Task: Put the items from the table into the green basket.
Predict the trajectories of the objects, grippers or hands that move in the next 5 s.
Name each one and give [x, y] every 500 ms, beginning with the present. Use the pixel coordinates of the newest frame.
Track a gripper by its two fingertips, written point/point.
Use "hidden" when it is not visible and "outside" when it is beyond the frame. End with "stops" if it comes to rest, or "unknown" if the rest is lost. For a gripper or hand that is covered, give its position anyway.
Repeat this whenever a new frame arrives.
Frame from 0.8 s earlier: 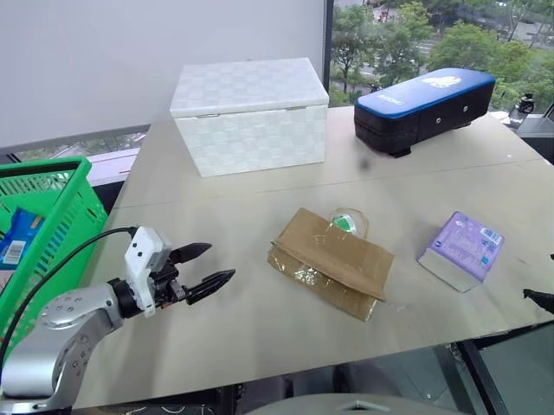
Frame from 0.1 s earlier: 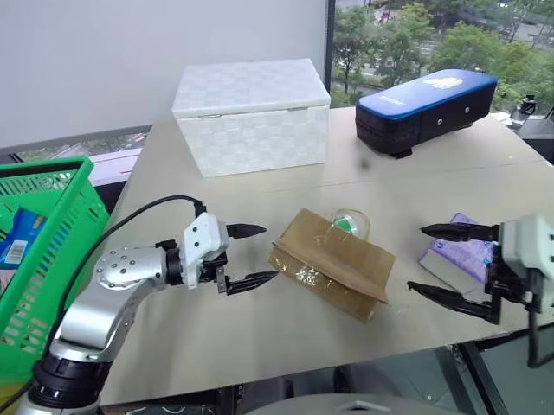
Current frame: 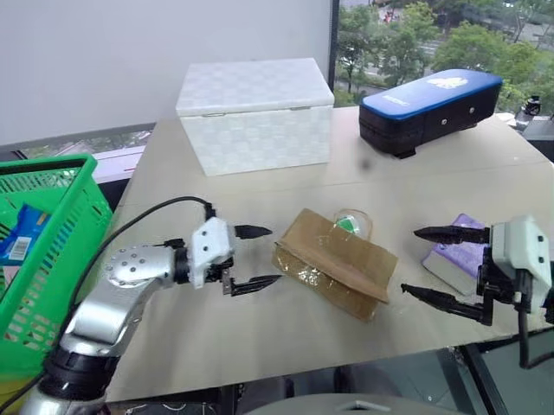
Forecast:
brown paper bag: [335, 263] [331, 250] [261, 193] [210, 203] [193, 211] [175, 219] [170, 219] [187, 212] [194, 211] [193, 211] [234, 199]
green cylindrical package: [324, 239] hidden [310, 239] [326, 239] [324, 239] [313, 239] [304, 241] [318, 241] [324, 241] [196, 137] [61, 149]
purple tissue pack: [466, 252] [457, 249] [452, 247] [471, 257] [467, 255] [451, 247] [446, 244] [463, 254] [469, 256] [472, 257] [503, 292]
left gripper: [273, 232]/[282, 276] [294, 244]/[297, 260] [234, 204]/[234, 209] [193, 194]/[204, 210] [267, 215]/[279, 234] [299, 227]/[306, 242] [291, 223]/[296, 232] [292, 225]/[303, 245] [298, 236]/[312, 260] [178, 167]/[209, 166] [66, 168]/[97, 161]
right gripper: [413, 233]/[401, 286] [426, 250]/[414, 308] [412, 234]/[399, 299] [395, 221]/[386, 283] [428, 233]/[414, 289] [439, 253]/[423, 305] [418, 233]/[404, 286] [405, 226]/[394, 278] [399, 229]/[389, 280] [371, 202]/[360, 257] [343, 185]/[338, 246]

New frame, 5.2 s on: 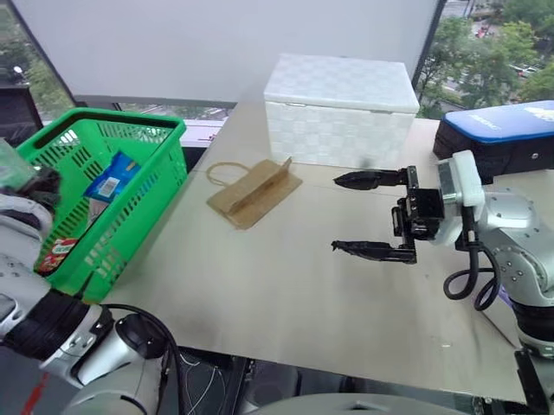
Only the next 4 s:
brown paper bag: [254, 193] [253, 192] [190, 209] [120, 249] [98, 266] [119, 256] [200, 209] [252, 189] [264, 187]
purple tissue pack: [518, 310] [514, 309] [470, 254] [419, 224] [410, 220] [339, 192] [161, 126] [46, 127] [16, 156]
left gripper: [26, 177]/[54, 171] [208, 150]/[235, 144] [362, 187]/[367, 191] [407, 214]/[414, 219] [402, 219]/[409, 218] [333, 201]/[337, 192] [168, 151]/[166, 130] [58, 160]/[42, 133] [26, 185]/[7, 159]
right gripper: [333, 181]/[332, 244] [362, 180]/[352, 233] [465, 206]/[432, 242] [533, 236]/[486, 264] [523, 248]/[477, 277] [471, 226]/[436, 261] [375, 178]/[362, 227] [328, 156]/[329, 216] [320, 156]/[325, 219]

